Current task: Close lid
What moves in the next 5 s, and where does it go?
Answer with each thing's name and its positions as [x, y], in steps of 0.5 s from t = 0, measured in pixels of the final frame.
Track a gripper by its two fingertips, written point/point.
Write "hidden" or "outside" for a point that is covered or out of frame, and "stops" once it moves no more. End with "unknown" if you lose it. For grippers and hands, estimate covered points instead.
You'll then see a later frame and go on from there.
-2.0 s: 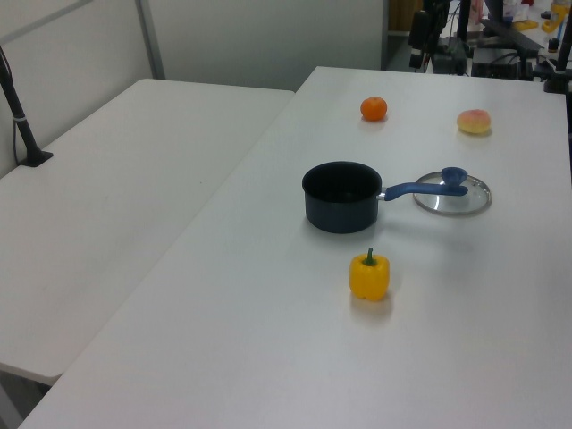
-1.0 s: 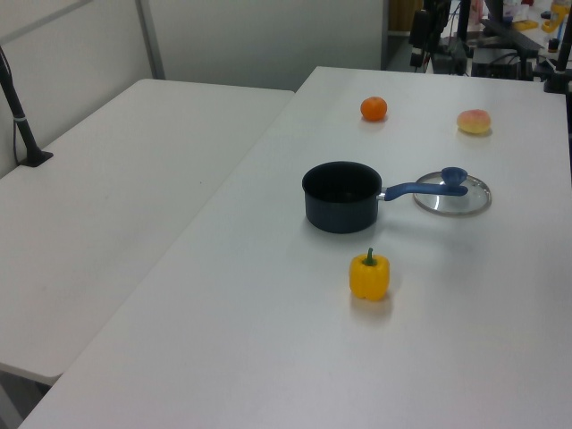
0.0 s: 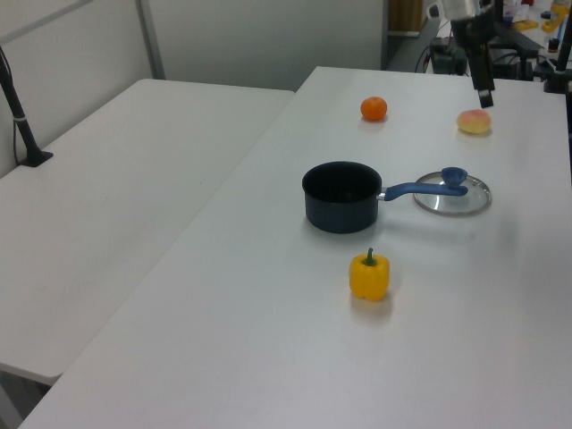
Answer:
glass lid with blue knob: [452, 192] [452, 192] [452, 192] [452, 192] [452, 192] [452, 192] [452, 192] [454, 178] [438, 122] [413, 111] [380, 137]
gripper: [488, 87]/[484, 102] [499, 127]/[500, 145] [477, 150]/[476, 170] [461, 160]/[455, 181] [461, 164]/[456, 185] [456, 167]/[452, 188] [456, 172]/[452, 188] [457, 160]/[454, 176] [446, 93]/[440, 107] [422, 85]/[409, 98] [394, 116]/[377, 129]

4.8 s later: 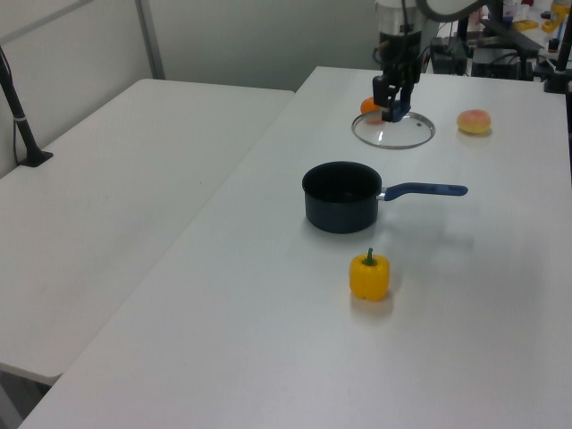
glass lid with blue knob: [393, 129] [362, 150] [345, 169] [341, 174] [343, 177] stops
gripper: [406, 106]/[390, 119] [375, 131]/[357, 142] [359, 151]/[340, 161] [354, 156]/[335, 167] [355, 159]/[336, 169] [355, 161]/[336, 172] [360, 156]/[332, 172] [365, 131]/[337, 145] [419, 84]/[388, 99] [462, 60]/[440, 74] [434, 64]/[421, 79]

